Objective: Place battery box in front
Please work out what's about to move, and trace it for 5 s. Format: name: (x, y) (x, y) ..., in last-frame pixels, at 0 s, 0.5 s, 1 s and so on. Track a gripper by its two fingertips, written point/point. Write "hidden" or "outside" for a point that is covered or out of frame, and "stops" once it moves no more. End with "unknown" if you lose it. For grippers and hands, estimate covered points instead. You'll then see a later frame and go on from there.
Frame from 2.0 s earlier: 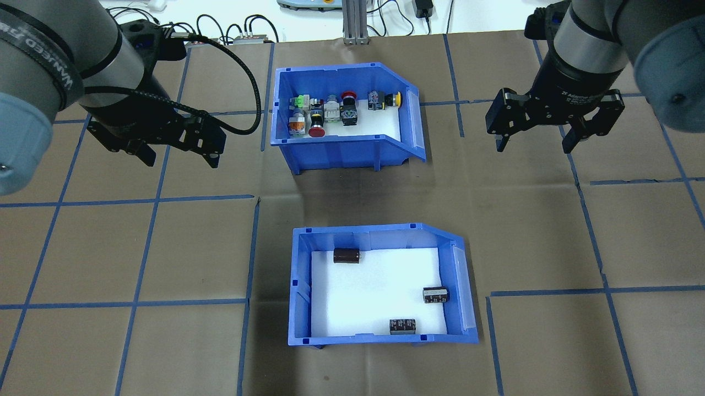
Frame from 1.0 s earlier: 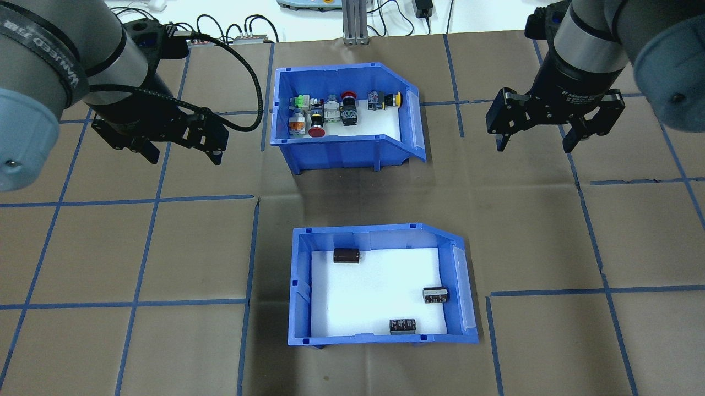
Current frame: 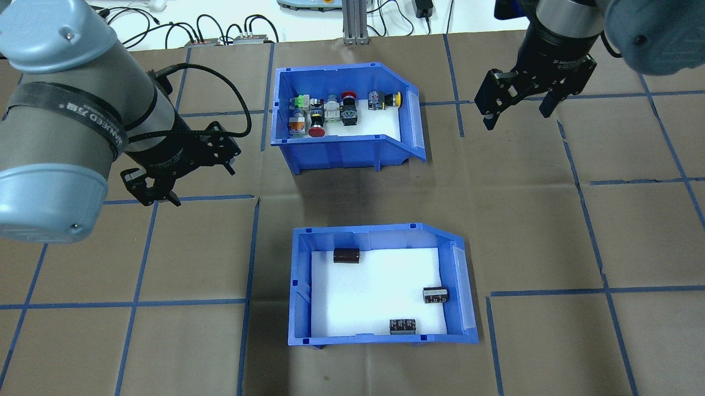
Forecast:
blue bin with push buttons: (348, 118) (348, 118) (348, 118) (348, 118) (348, 118) (348, 118) (348, 118) (349, 113) (357, 99) (413, 72) (495, 52)
blue bin with batteries: (382, 285) (382, 285) (382, 285) (382, 285) (382, 285) (382, 285) (382, 285) (382, 283) (383, 280) (383, 267) (381, 247)
robot's left gripper: (181, 200)/(230, 172) (209, 241)/(247, 200) (273, 303)/(295, 250) (312, 349)/(318, 291) (341, 353)/(341, 297) (352, 357)/(353, 301) (359, 360)/(359, 309) (363, 345)/(363, 319) (365, 333)/(365, 332) (371, 326)/(371, 326) (367, 304)/(367, 304)
robot's right gripper: (489, 125)/(542, 114) (473, 112)/(505, 83) (423, 113)/(435, 76) (373, 118)/(374, 81) (333, 140)/(330, 104) (323, 162)/(322, 128) (330, 156)/(330, 142) (334, 140)/(334, 138) (347, 117)/(347, 116) (410, 85)/(410, 84) (500, 71)/(500, 70)

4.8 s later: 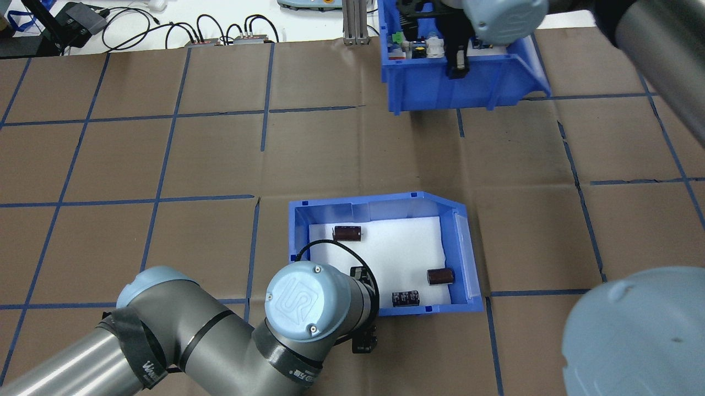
blue bin with push buttons: (462, 54) (528, 56) (565, 88) (580, 114) (584, 138) (586, 155) (579, 185) (555, 202) (524, 216) (468, 222) (418, 231)
blue bin with batteries: (383, 255) (373, 230) (342, 175) (335, 127) (355, 100) (366, 93) (367, 106) stops
robot's left gripper: (371, 311)/(371, 311) (348, 280)/(348, 280) (310, 225)/(310, 225) (316, 167)/(316, 167) (341, 138)/(341, 136) (356, 135)/(356, 127) (361, 145)/(360, 119) (355, 132)/(356, 98) (327, 126)/(345, 90) (278, 147)/(320, 120) (221, 170)/(276, 159)
robot's right gripper: (463, 73)/(462, 71) (537, 77)/(537, 75) (579, 107)/(578, 106) (585, 132)/(584, 130) (589, 158)/(588, 156) (592, 183)/(591, 181) (591, 211)/(590, 209) (581, 244)/(580, 242) (517, 258)/(517, 255) (447, 270)/(447, 266) (405, 286)/(405, 282)

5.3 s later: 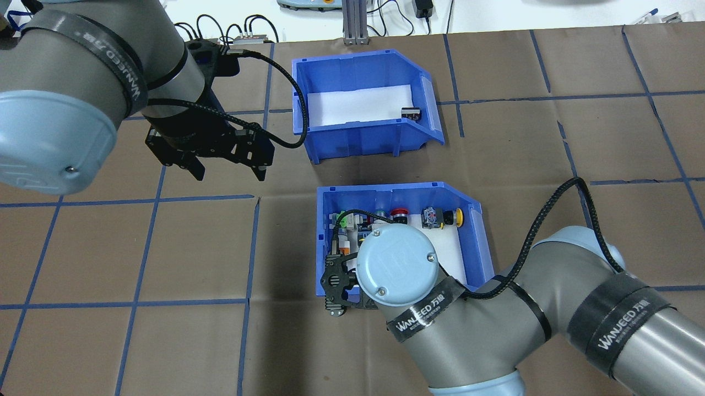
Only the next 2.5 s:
robot's left gripper: (206, 175)/(261, 176) (186, 172)/(242, 180) (166, 168)/(222, 170) stops
robot's right gripper: (394, 306)/(393, 275) (391, 316)/(391, 265) (394, 298)/(397, 245) (421, 255)/(434, 206) (466, 196)/(498, 158) (482, 151)/(535, 140)

